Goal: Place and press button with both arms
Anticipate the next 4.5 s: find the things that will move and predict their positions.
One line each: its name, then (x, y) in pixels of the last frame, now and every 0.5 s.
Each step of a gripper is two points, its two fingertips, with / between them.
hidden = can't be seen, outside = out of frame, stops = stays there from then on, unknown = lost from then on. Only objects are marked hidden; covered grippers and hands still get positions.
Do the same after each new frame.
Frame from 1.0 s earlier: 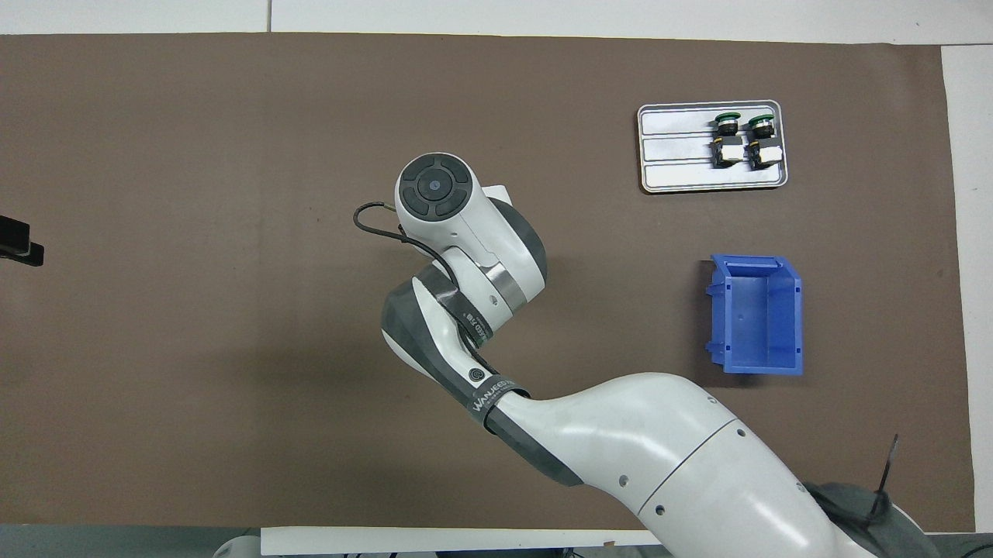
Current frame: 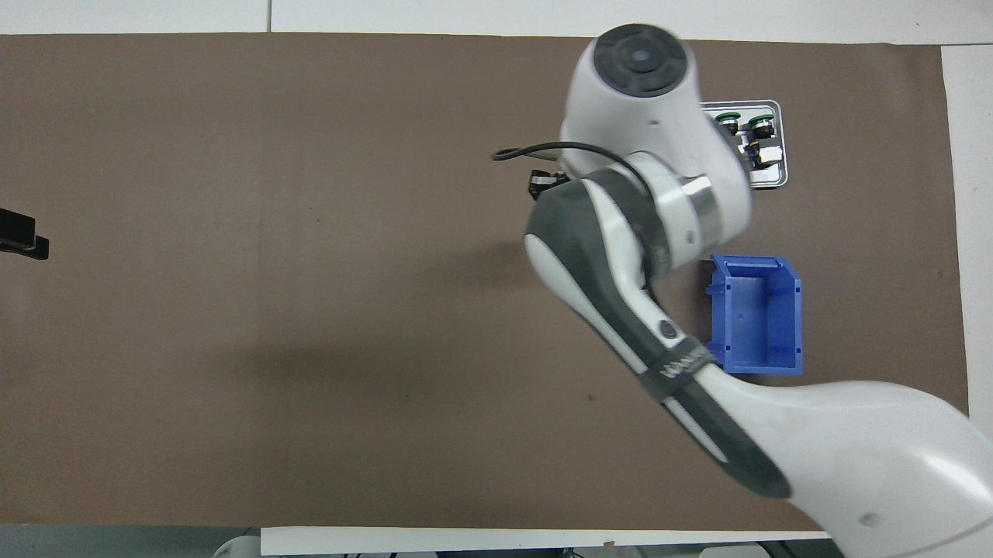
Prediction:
robot's right gripper: (574, 223)/(551, 217) (758, 277)/(733, 278) (777, 308)/(754, 310) (763, 312)/(742, 313) (762, 310)/(740, 312) (768, 308)/(737, 310) (799, 288)/(748, 292) (936, 247)/(857, 249) outside/(912, 229) outside/(906, 223)

